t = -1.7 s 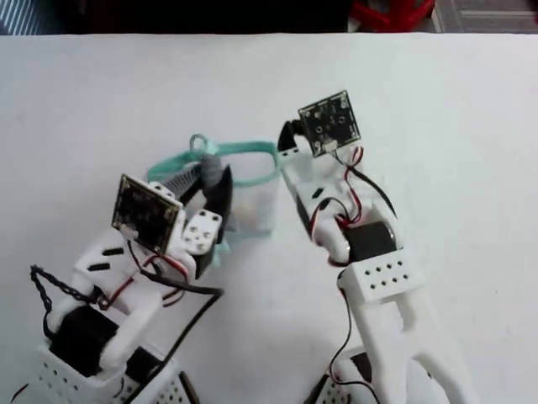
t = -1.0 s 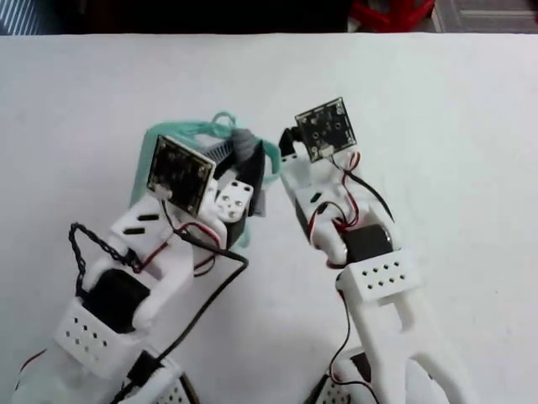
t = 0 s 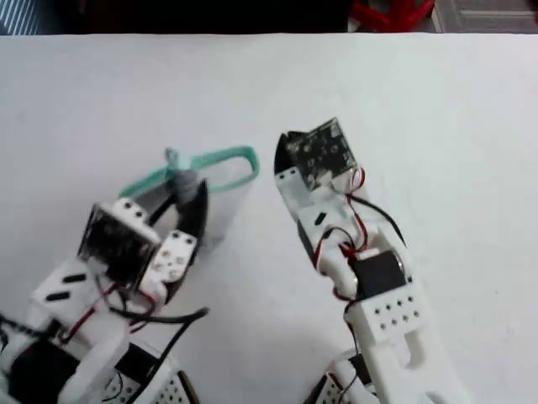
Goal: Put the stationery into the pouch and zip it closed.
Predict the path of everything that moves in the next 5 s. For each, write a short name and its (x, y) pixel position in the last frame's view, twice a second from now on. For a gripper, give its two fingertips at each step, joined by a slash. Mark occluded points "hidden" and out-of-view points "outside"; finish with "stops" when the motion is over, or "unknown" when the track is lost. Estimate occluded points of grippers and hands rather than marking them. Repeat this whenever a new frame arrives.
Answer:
teal-trimmed mesh zipper pouch: (188, 206) (179, 212) (172, 218) (172, 219) (172, 219) (173, 221) (173, 223) (169, 218) stops
left gripper: (186, 174)/(204, 178) (162, 175)/(180, 178) (142, 176)/(160, 179) (142, 181)/(159, 183) (141, 183)/(159, 185) (144, 183)/(162, 186) (149, 184)/(167, 187) (140, 175)/(159, 176) (128, 163)/(147, 163) (134, 170)/(152, 172) (135, 171)/(154, 172)
right gripper: (282, 133)/(290, 131) (248, 127)/(266, 112) (215, 113)/(245, 89) (190, 104)/(235, 85) (186, 138)/(225, 117) (187, 155)/(223, 133) (186, 163)/(220, 139) (202, 171)/(233, 147) (195, 181)/(227, 156) (152, 135)/(190, 115) (176, 147)/(206, 126)

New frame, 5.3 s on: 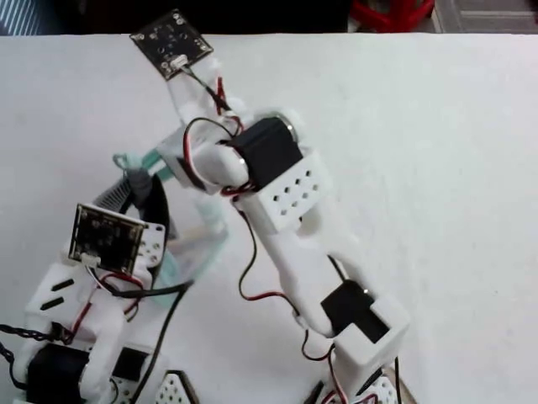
teal-trimmed mesh zipper pouch: (170, 215) (177, 221) (177, 220) (182, 196) (183, 182) (178, 188) (184, 191) (175, 184) (173, 181) stops
left gripper: (138, 172)/(156, 173) (165, 181)/(183, 186) (162, 187)/(180, 189) (132, 163)/(151, 163) (157, 172)/(175, 172) (192, 190)/(209, 193) (179, 180)/(197, 183) (159, 172)/(177, 172) stops
right gripper: (178, 156)/(207, 134) (207, 167)/(225, 143) (206, 189)/(226, 161) (193, 215)/(214, 182) (195, 180)/(217, 151) (211, 157)/(234, 131) (217, 157)/(239, 132) (215, 161)/(239, 129) (226, 180)/(250, 137) (228, 195)/(252, 147) (207, 194)/(230, 144)

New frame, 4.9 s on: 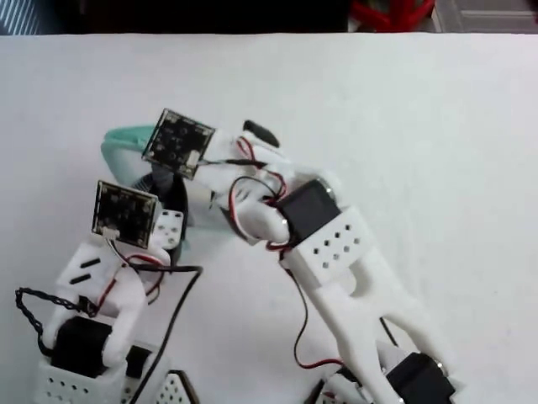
teal-trimmed mesh zipper pouch: (172, 180) (164, 183) (163, 182) (155, 178) (143, 173) (132, 177) (132, 178) (131, 181) (124, 182) (122, 176) (127, 170)
left gripper: (160, 169)/(177, 169) (156, 170)/(174, 170) (151, 168)/(169, 168) (137, 165)/(155, 165) (122, 163)/(140, 163) (149, 206)/(166, 206) (158, 203)/(175, 205) (167, 211)/(185, 215) (173, 220)/(191, 225) (181, 221)/(200, 225) (185, 214)/(205, 216)
right gripper: (210, 195)/(235, 141) (194, 190)/(211, 156) (185, 193)/(195, 174) (180, 187)/(190, 173) (176, 181)/(187, 168) (165, 183)/(174, 169) (165, 184)/(171, 172) (170, 186)/(176, 177) (171, 186)/(177, 177) (173, 184)/(179, 175) (177, 179)/(183, 170)

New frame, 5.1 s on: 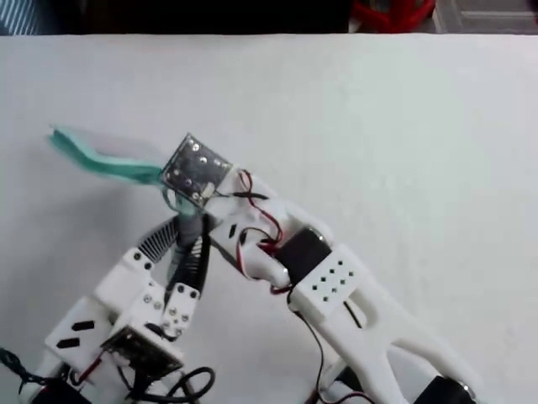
teal-trimmed mesh zipper pouch: (128, 169) (134, 173) (150, 183) (132, 140) (129, 84) (193, 91) (208, 159) (221, 189) (228, 194) (225, 221) (222, 194)
left gripper: (186, 213)/(206, 215) (184, 212)/(204, 214) (184, 216)/(202, 224) (186, 239)/(251, 277) (151, 235)/(212, 271) (68, 192)/(147, 203) (99, 181)/(156, 208) (129, 182)/(168, 215) (142, 194)/(157, 210) (157, 209)/(170, 262) (151, 209)/(159, 232)
right gripper: (177, 178)/(183, 169) (177, 178)/(182, 170) (174, 187)/(179, 178) (156, 153)/(164, 143) (162, 110)/(172, 100) (217, 115)/(225, 104) (232, 166)/(240, 151) (241, 193)/(249, 176) (245, 200)/(252, 182) (239, 225)/(241, 206) (249, 206)/(251, 187)

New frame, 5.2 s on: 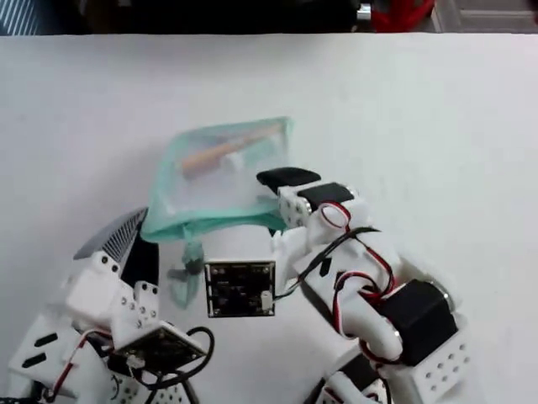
teal-trimmed mesh zipper pouch: (220, 178) (208, 183) (206, 193) (209, 207) (214, 223) (215, 228) (210, 221) (209, 219) (211, 222) (206, 233) (208, 223)
left gripper: (147, 208)/(151, 213) (129, 208)/(134, 213) (120, 216)/(167, 235) (124, 218)/(164, 237) (130, 218)/(151, 234) (133, 218)/(142, 230) (143, 224)/(150, 230) (161, 229)/(173, 236) (160, 220)/(188, 254) (169, 216)/(189, 268) (176, 216)/(183, 243)
right gripper: (254, 195)/(256, 176) (250, 208)/(253, 186) (250, 228)/(254, 200) (251, 243)/(254, 217) (253, 257)/(254, 234) (253, 261)/(253, 241) (247, 247)/(247, 229) (243, 235)/(246, 219) (246, 241)/(249, 225) (243, 249)/(245, 234) (246, 240)/(248, 224)

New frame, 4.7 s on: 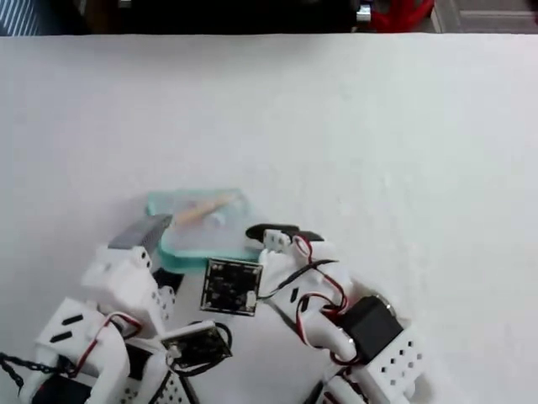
teal-trimmed mesh zipper pouch: (207, 231) (208, 218) (192, 231) (203, 233) (212, 236) (214, 237) (214, 237) (214, 238) (212, 245) (218, 253) (230, 260)
left gripper: (172, 215)/(187, 261) (179, 217)/(181, 231) (185, 229)/(190, 238) (189, 234)/(194, 242) (193, 244)/(198, 252) (199, 247)/(204, 256) (202, 249)/(206, 258) (201, 250)/(205, 258) (202, 251)/(206, 260) (197, 252)/(211, 284) (197, 249)/(213, 309)
right gripper: (244, 247)/(245, 231) (247, 236)/(250, 219) (244, 243)/(258, 187) (250, 243)/(267, 180) (253, 250)/(263, 183) (264, 254)/(273, 189) (256, 251)/(263, 185) (231, 252)/(230, 190) (230, 257)/(228, 217) (232, 258)/(230, 237) (230, 264)/(230, 247)

